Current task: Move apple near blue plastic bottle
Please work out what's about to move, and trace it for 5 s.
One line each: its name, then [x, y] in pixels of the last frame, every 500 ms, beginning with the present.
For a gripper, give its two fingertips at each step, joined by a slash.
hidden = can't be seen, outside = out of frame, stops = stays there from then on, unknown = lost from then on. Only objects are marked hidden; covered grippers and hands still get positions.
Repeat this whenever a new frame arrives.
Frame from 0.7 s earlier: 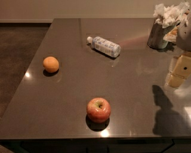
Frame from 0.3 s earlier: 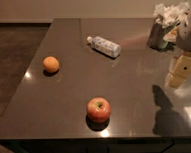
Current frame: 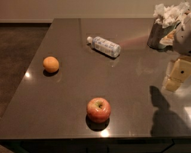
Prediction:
red apple: [99, 110] [99, 110] [99, 110] [99, 110] [99, 110] [98, 111] [98, 111] [101, 104] [106, 84] [111, 67] [113, 63]
robot gripper: [165, 91]/[160, 42] [151, 110]/[143, 56] [129, 127]/[121, 71] [117, 136]/[110, 78] [109, 136]/[103, 85] [102, 131]/[98, 92] [95, 127]/[93, 99] [96, 119]/[95, 93] [101, 97]/[102, 75] [105, 79]/[108, 60] [107, 73]/[111, 56]

